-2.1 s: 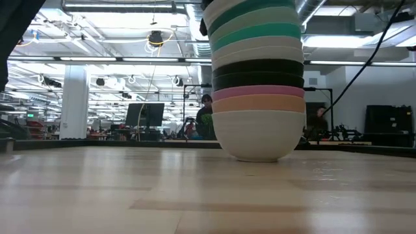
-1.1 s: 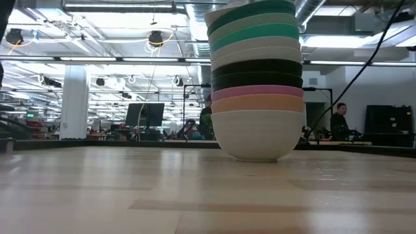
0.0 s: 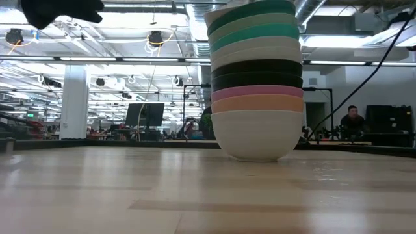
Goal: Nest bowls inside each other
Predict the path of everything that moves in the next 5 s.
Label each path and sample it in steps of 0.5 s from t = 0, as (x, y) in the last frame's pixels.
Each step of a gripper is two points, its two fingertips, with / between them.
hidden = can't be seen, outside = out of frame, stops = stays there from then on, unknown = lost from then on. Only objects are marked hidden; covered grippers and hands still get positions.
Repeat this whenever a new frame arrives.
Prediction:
beige bowl: hidden hidden (250, 8) (251, 7) (253, 6) (250, 14) (251, 17) stops
robot's left gripper: (102, 20)/(103, 10) (104, 37)/(106, 28) (110, 33)/(111, 24) (134, 2)/outside outside outside outside outside outside outside outside
robot's right gripper: outside outside (280, 3)/(283, 6) outside outside/(288, 0) outside outside outside outside/(309, 2) outside outside

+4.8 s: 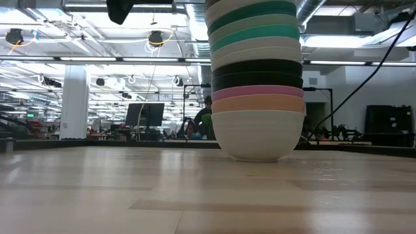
robot's left gripper: outside outside outside (173, 8)/outside (190, 11)/outside (199, 11)/outside (206, 24)/(206, 17) (209, 19)/(208, 10) outside outside outside
robot's right gripper: outside outside outside (315, 9)/(316, 9) (321, 12)/(322, 12) (308, 6)/(309, 6) outside outside outside outside outside

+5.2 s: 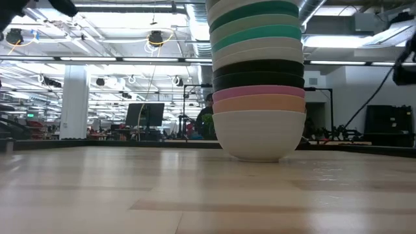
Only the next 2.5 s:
robot's left gripper: outside (108, 26)/(103, 14) (112, 68)/(113, 64) stops
robot's right gripper: outside outside (334, 60)/(333, 61) (333, 66)/(333, 67) stops

